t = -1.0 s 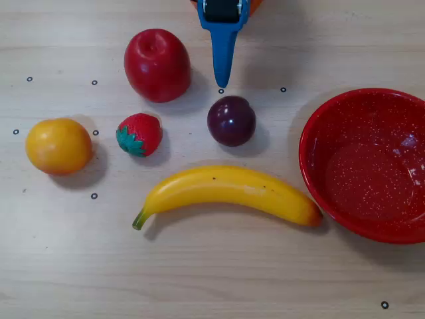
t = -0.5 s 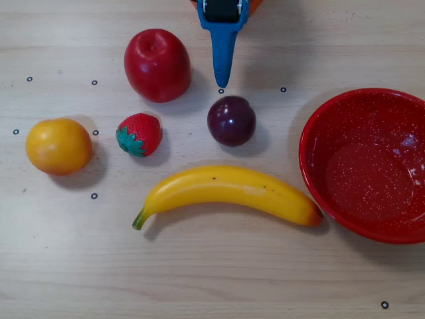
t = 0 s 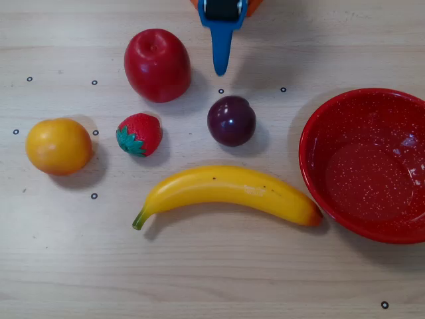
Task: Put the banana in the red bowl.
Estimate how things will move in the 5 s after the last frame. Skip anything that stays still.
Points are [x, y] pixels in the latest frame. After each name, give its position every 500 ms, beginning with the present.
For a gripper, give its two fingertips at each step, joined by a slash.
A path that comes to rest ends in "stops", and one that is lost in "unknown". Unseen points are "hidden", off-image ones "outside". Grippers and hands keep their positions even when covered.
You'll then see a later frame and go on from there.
yellow banana: [227, 190] [227, 190] [227, 190] [227, 190] [227, 190] [227, 190] [227, 190] [227, 190] [227, 189] [222, 182] [208, 177]
blue robot gripper: [220, 74]/[220, 70] [234, 35]/[234, 28] [241, 74]/[240, 50] [241, 119]/[240, 80] [237, 167]/[237, 116] [234, 214]/[234, 152] [234, 230]/[234, 161] [233, 232]/[234, 164] [233, 217]/[234, 165] [230, 204]/[231, 164] [215, 202]/[218, 158]

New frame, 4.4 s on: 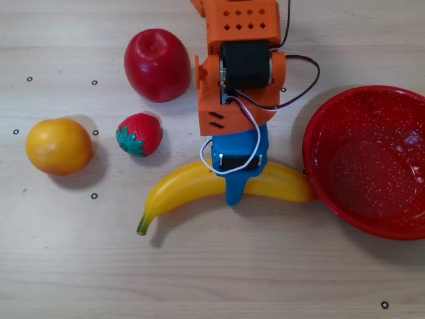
yellow banana: [224, 183] [211, 178] [197, 173] [184, 169] [312, 126] [374, 112] [392, 153] [390, 151] [389, 146] stops
blue robot gripper: [232, 204]/[233, 165] [218, 203]/[221, 160] [204, 201]/[209, 154] [190, 200]/[197, 149] [321, 155]/[305, 113] [389, 136]/[359, 103] [412, 145]/[366, 116] [387, 125]/[371, 117] [317, 99]/[314, 96] [246, 84]/[245, 80] [224, 92]/[224, 88]

